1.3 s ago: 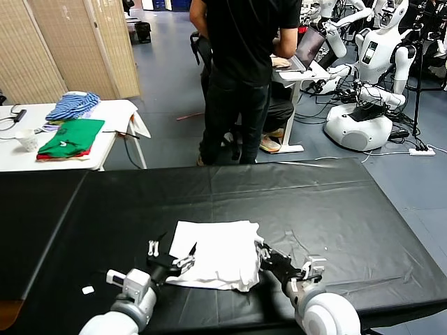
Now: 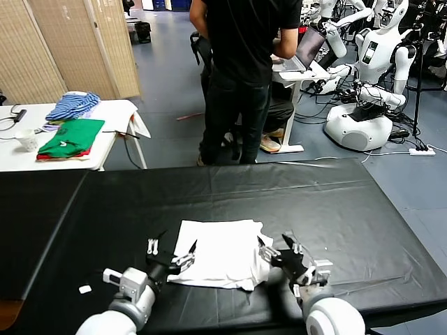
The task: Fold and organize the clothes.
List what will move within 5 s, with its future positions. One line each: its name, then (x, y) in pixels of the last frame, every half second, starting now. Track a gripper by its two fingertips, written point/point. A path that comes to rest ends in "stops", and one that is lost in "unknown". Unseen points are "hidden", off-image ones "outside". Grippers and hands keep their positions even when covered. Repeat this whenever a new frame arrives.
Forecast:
white T-shirt with pink print: (220, 254) (220, 254) (220, 254) (209, 248) (197, 242) (176, 232) (117, 206) (147, 244) (171, 244) (200, 236) (214, 232)
robot's left gripper: (172, 230)/(201, 241) (171, 229)/(199, 236) (173, 242)/(198, 244) (181, 248)/(204, 250) (197, 249)/(201, 250) (150, 214)/(155, 215) (134, 198)/(138, 201) (172, 258)/(175, 261) (200, 247)/(204, 249) (233, 232)/(237, 234) (242, 222)/(250, 225)
robot's right gripper: (283, 231)/(256, 232) (304, 223)/(274, 224) (314, 219)/(282, 220) (316, 220)/(284, 220) (318, 220)/(285, 221) (320, 219)/(287, 219) (316, 219)/(285, 219) (317, 218)/(285, 218) (321, 226)/(289, 226) (330, 248)/(296, 247) (328, 250)/(295, 249)

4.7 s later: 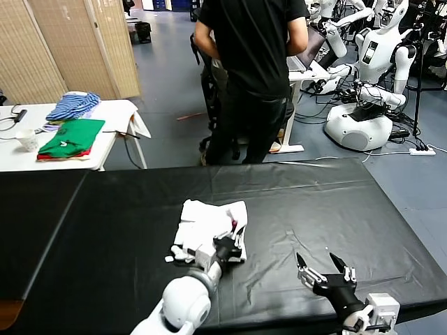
white T-shirt with pink print: (211, 232) (216, 231) (221, 231) stops
robot's left gripper: (243, 227)/(247, 228) (239, 221)/(258, 227) (240, 210)/(267, 217) (192, 203)/(220, 215) (182, 234)/(210, 246) (194, 240)/(221, 250) (199, 243)/(226, 253) (174, 210)/(206, 220) (146, 233)/(180, 238) (142, 257)/(176, 261) (144, 258)/(178, 262)
robot's right gripper: (330, 250)/(296, 249) (329, 250)/(295, 249) (328, 243)/(294, 244) (303, 228)/(271, 237) (293, 232)/(263, 243) (293, 236)/(263, 246) (298, 235)/(267, 245) (329, 219)/(295, 222) (334, 236)/(300, 240) (327, 248)/(295, 252) (327, 248)/(295, 252)

